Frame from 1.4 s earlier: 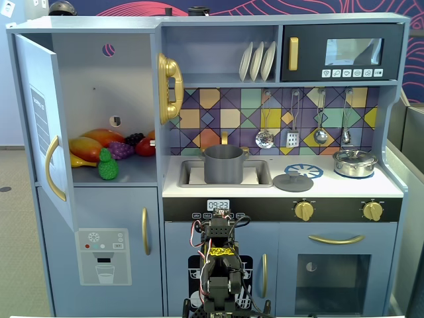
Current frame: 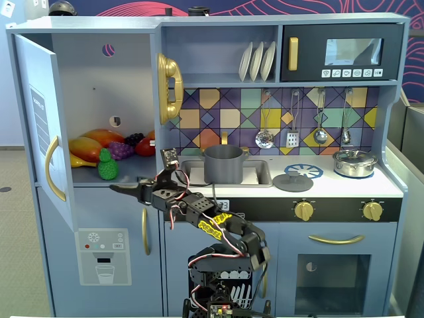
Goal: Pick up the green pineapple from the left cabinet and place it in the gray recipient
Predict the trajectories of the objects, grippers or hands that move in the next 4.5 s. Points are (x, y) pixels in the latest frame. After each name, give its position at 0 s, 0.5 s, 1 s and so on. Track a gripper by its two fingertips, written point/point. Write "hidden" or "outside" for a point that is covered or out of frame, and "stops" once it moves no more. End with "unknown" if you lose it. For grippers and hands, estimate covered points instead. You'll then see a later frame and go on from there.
green toy pineapple: (108, 166) (108, 165) (108, 165) (107, 164) (115, 141) (178, 130) hidden hidden hidden (229, 166)
black robot gripper: (109, 187)/(111, 186) (105, 181)/(113, 179) (101, 175)/(115, 172) (97, 170)/(117, 165) (103, 146)/(121, 142) (168, 131)/(186, 130) (206, 134)/(224, 134) (213, 142)/(237, 142) (215, 142)/(222, 142) (224, 219)/(228, 219)

